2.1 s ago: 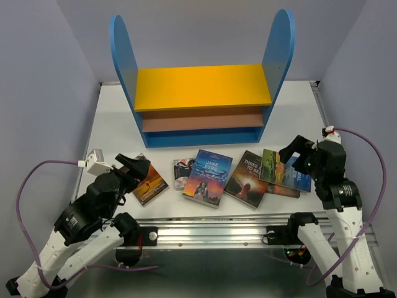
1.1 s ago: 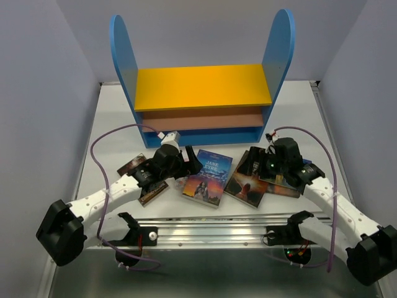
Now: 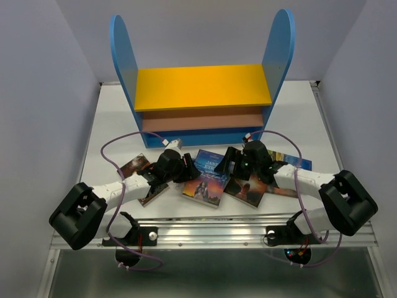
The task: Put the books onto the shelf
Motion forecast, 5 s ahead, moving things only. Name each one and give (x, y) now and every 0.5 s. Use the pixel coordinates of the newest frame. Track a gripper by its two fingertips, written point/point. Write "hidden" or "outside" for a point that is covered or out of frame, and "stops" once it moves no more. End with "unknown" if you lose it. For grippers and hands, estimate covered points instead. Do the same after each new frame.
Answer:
blue Jane Eyre book: (208, 178) (208, 178) (209, 176) (210, 174) (212, 171) (210, 166) (208, 161) (206, 158) (204, 161) (203, 164) (202, 163)
robot's left gripper: (189, 175)/(199, 173) (190, 174)/(199, 173) (191, 174)/(200, 173) (188, 170)/(202, 169) (187, 178)/(199, 181) (192, 173)/(199, 185) (193, 176)/(201, 186) (197, 174)/(202, 184) (195, 173)/(197, 176) (187, 170)/(190, 171) (185, 164)/(187, 164)
robot's right gripper: (215, 169)/(230, 174) (214, 169)/(227, 174) (220, 169)/(224, 170) (218, 168)/(222, 168) (219, 161)/(222, 161) (217, 151)/(220, 150) (219, 144)/(222, 143) (209, 143)/(213, 143) (207, 139)/(210, 138) (217, 128)/(233, 128) (243, 121)/(262, 125)

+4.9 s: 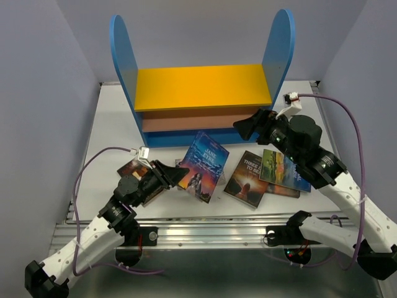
blue Jane Eyre book: (202, 166) (202, 152) (203, 137) (204, 134) (207, 154) (208, 161) (204, 187) (200, 181) (197, 168) (198, 127) (188, 88)
robot's left gripper: (185, 168)/(188, 168) (185, 145)/(187, 145) (180, 118)/(183, 117) (183, 119)/(186, 117) (191, 136)/(195, 135) (194, 141)/(198, 140) (190, 176)/(194, 174) (183, 176)/(187, 174) (179, 157)/(182, 155) (177, 109)/(181, 107) (166, 81)/(170, 76)
robot's right gripper: (236, 121)/(254, 124) (259, 124)/(278, 131) (260, 129)/(279, 136) (260, 133)/(279, 140) (255, 141)/(275, 147) (251, 147)/(271, 152) (249, 152)/(270, 157) (244, 160)/(264, 165) (240, 166)/(258, 170) (243, 162)/(261, 166) (244, 160)/(262, 164)

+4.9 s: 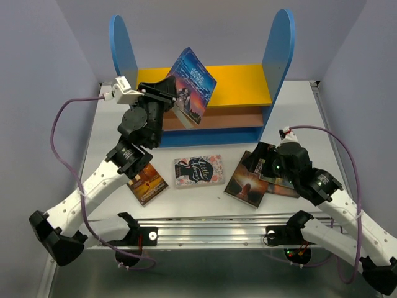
blue Jane Eyre book: (190, 87) (179, 91) (188, 94) (197, 97) (207, 96) (208, 95) (205, 94) (194, 90) (182, 86) (172, 85) (165, 86)
robot's left gripper: (167, 80)/(171, 75) (158, 88)/(161, 82) (162, 106)/(171, 88) (179, 119)/(193, 104) (209, 114)/(220, 107) (204, 118)/(222, 110) (173, 132)/(191, 123) (148, 147)/(163, 135) (138, 155)/(153, 141) (134, 158)/(149, 144) (134, 158)/(150, 143)
robot's right gripper: (243, 160)/(262, 164) (242, 161)/(261, 164) (227, 156)/(245, 157) (221, 151)/(238, 150) (232, 132)/(241, 133) (243, 112)/(251, 113) (240, 101)/(247, 101) (224, 93)/(233, 91) (218, 81)/(229, 77) (204, 78)/(214, 72) (194, 78)/(204, 69)

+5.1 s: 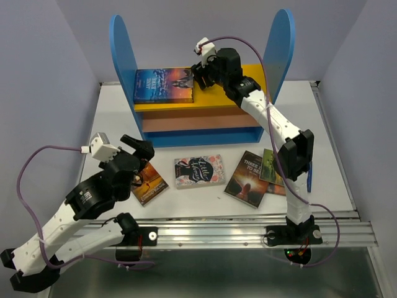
floral Little Women book: (199, 171) (199, 171) (199, 171) (199, 171) (199, 171) (201, 171) (202, 171) (201, 172) (204, 173) (213, 174) (213, 178)
robot's left gripper: (135, 157)/(151, 142) (141, 146)/(158, 132) (149, 152)/(166, 141) (163, 172)/(179, 164) (169, 175)/(185, 167) (175, 178)/(183, 174) (180, 174)/(183, 172) (180, 174)/(183, 172) (174, 164)/(191, 159) (198, 163)/(209, 174) (204, 164)/(211, 181)
robot's right gripper: (193, 78)/(203, 68) (192, 76)/(204, 65) (208, 76)/(229, 67) (235, 137)/(255, 137) (227, 166)/(245, 166) (214, 166)/(230, 165) (213, 163)/(222, 163) (212, 152)/(213, 152) (216, 161)/(218, 160) (220, 158)/(222, 157) (221, 163)/(222, 161)

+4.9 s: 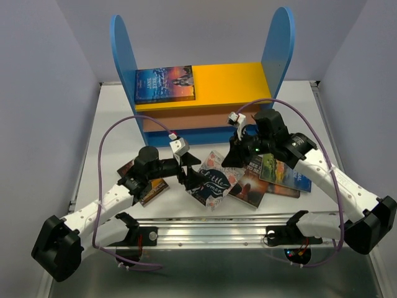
floral Little Women book: (214, 180) (212, 174) (206, 158) (187, 105) (174, 73) (171, 76) (169, 82) (167, 87) stops
robot's left gripper: (201, 162)/(209, 178) (210, 175)/(211, 179) (205, 159)/(207, 162) (170, 83)/(173, 79) (177, 77)/(178, 71) (167, 80)/(167, 74) (168, 89)/(168, 80) (171, 95)/(171, 73) (164, 102)/(170, 80) (169, 103)/(178, 82) (167, 99)/(176, 79)
robot's right gripper: (221, 164)/(223, 162) (219, 160)/(220, 157) (235, 135)/(255, 127) (253, 127)/(277, 125) (253, 128)/(277, 126) (254, 130)/(278, 127) (253, 130)/(277, 128) (254, 133)/(278, 130) (235, 142)/(256, 136) (213, 125)/(231, 117) (197, 104)/(207, 98)

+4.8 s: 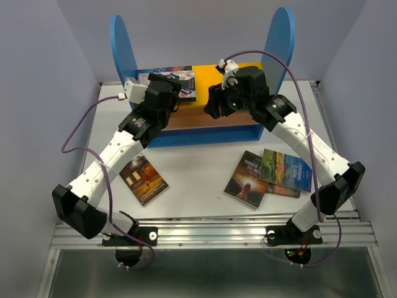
brown Three Days to See book: (250, 179) (250, 179) (250, 179) (250, 179) (250, 179) (250, 179) (250, 179) (251, 178) (252, 178) (251, 176) (243, 164)
robot's left gripper: (168, 101)/(176, 81) (168, 103)/(177, 84) (167, 103)/(178, 84) (157, 101)/(167, 82) (150, 101)/(161, 82) (167, 132)/(181, 121) (207, 169)/(223, 167) (225, 179)/(237, 181) (231, 184)/(239, 184) (236, 181)/(237, 181) (232, 174)/(233, 174)
robot's right gripper: (204, 109)/(215, 103) (189, 106)/(197, 100) (187, 98)/(192, 95) (184, 95)/(192, 91) (193, 102)/(211, 94) (237, 144)/(257, 143) (248, 182)/(268, 189) (251, 197)/(269, 208) (245, 190)/(260, 201) (254, 195)/(258, 197) (243, 185)/(259, 195)

